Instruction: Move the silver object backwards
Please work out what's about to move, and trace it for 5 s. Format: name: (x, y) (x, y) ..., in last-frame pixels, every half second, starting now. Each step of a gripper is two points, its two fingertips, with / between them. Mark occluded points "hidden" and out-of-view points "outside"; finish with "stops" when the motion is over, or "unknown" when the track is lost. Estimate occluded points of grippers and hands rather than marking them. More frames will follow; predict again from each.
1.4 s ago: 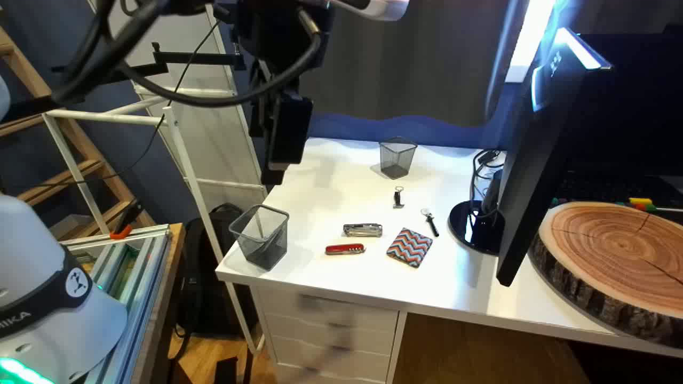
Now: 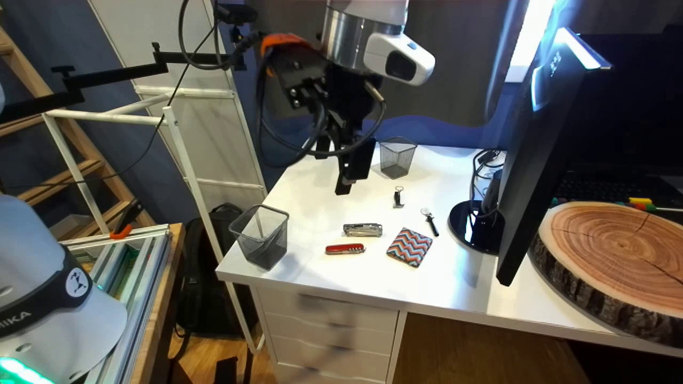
silver multitool: (363, 229) (363, 229) (363, 229) (362, 228) (357, 213) (352, 197) (346, 183) (333, 179) (328, 180) (333, 178) (335, 169)
gripper: (342, 194)/(323, 161) (342, 189)/(319, 156) (359, 206)/(345, 176) (370, 236)/(363, 211) (368, 233)/(365, 220) (362, 236)/(361, 231) (345, 180)/(342, 177) (327, 168)/(323, 164) (336, 188)/(332, 185) (337, 177)/(331, 175) (343, 167)/(337, 166)

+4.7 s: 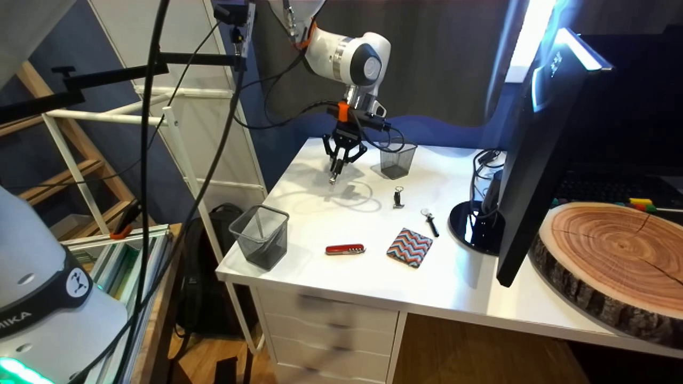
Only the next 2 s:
silver multitool: (335, 174) (335, 164) (329, 167) (320, 169) (312, 172)
gripper: (341, 174)/(335, 172) (340, 162)/(334, 161) (336, 162)/(330, 161) (315, 156)/(310, 155) (317, 169)/(311, 168)

